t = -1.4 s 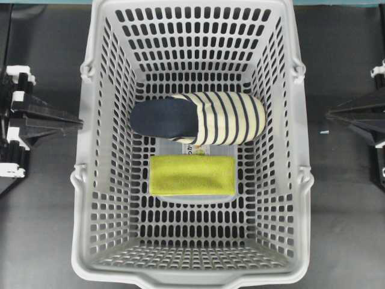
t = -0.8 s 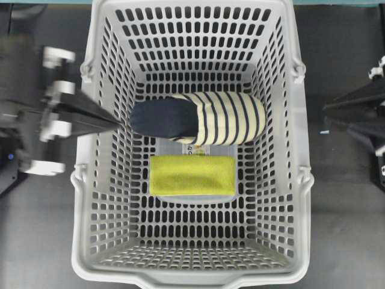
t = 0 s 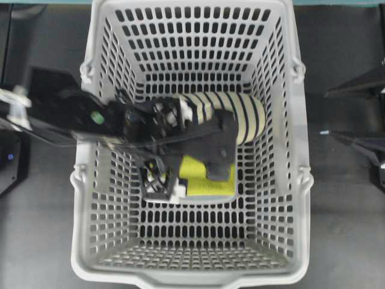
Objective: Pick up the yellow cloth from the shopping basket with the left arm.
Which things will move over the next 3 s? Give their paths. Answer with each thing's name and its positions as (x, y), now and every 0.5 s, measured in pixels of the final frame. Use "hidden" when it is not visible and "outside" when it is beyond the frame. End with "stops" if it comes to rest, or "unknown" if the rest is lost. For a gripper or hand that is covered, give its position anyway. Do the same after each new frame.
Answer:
yellow cloth: (192, 175) (196, 175) (195, 176) (190, 169) (194, 160) (189, 155) (183, 152)
clear plastic container: (196, 168) (199, 168) (200, 168) (183, 167) (180, 168) stops
robot's left gripper: (197, 161) (206, 173) (192, 173) (182, 168) (215, 161) (195, 147) (196, 148)
robot's right gripper: (353, 111) (354, 111) (354, 111) (354, 110) (356, 109) (361, 108) (361, 108)

